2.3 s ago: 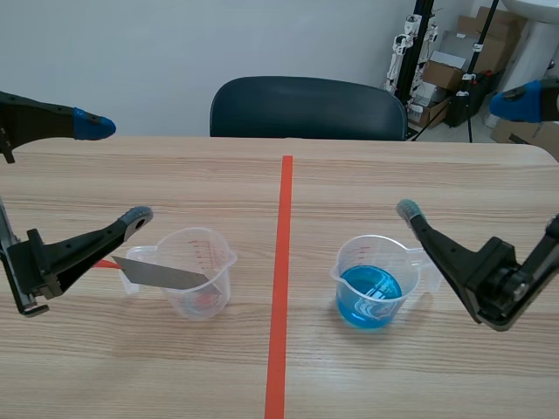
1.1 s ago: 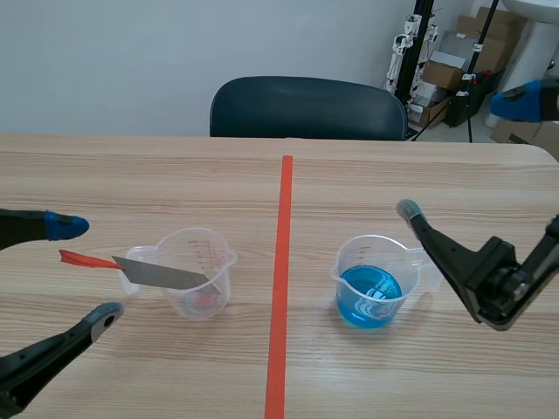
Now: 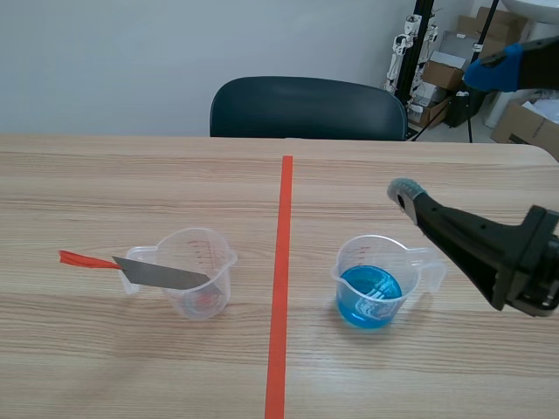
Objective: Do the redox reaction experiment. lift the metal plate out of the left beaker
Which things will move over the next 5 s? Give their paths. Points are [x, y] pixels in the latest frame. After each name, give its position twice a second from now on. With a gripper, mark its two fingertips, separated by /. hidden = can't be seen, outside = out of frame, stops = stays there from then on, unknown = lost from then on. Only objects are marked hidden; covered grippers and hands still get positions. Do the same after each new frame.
robot's right gripper: [410, 182]/[484, 77] [398, 215]/[456, 119] [345, 233]/[397, 139] [281, 282]/[335, 194] [215, 311]/[269, 217] [196, 302]/[241, 214] [137, 327]/[180, 231] [121, 309]/[172, 224] [113, 307]/[164, 223] [111, 305]/[155, 236] [122, 286]/[145, 249]

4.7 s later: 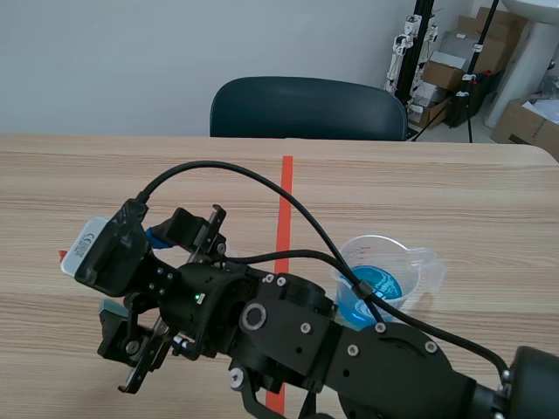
metal plate with red tab: [144, 271] [144, 271] [146, 269] [148, 263] [151, 255] [155, 245] [157, 230] [168, 199] [157, 151] [143, 113] [130, 78]
robot's right gripper: [115, 297]/[150, 242] [125, 282]/[143, 253] [135, 270]/[145, 255] [138, 263]/[141, 260] [151, 243]/[151, 243] [156, 232]/[156, 231] [149, 217]/[150, 216] [172, 176]/[172, 176] [155, 142]/[156, 141] [135, 81]/[136, 80] [109, 23]/[110, 22]

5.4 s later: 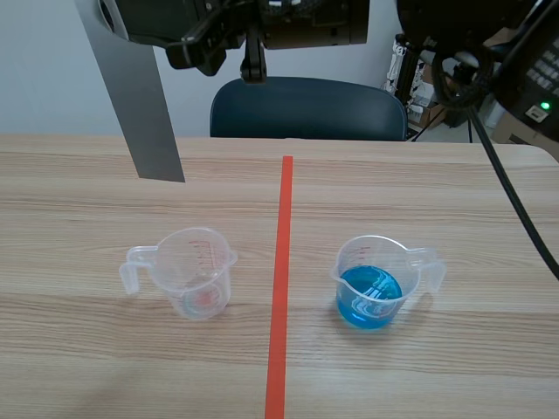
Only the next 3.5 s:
robot's right gripper: [115, 6]/[116, 6] [111, 14]/[111, 13] stops

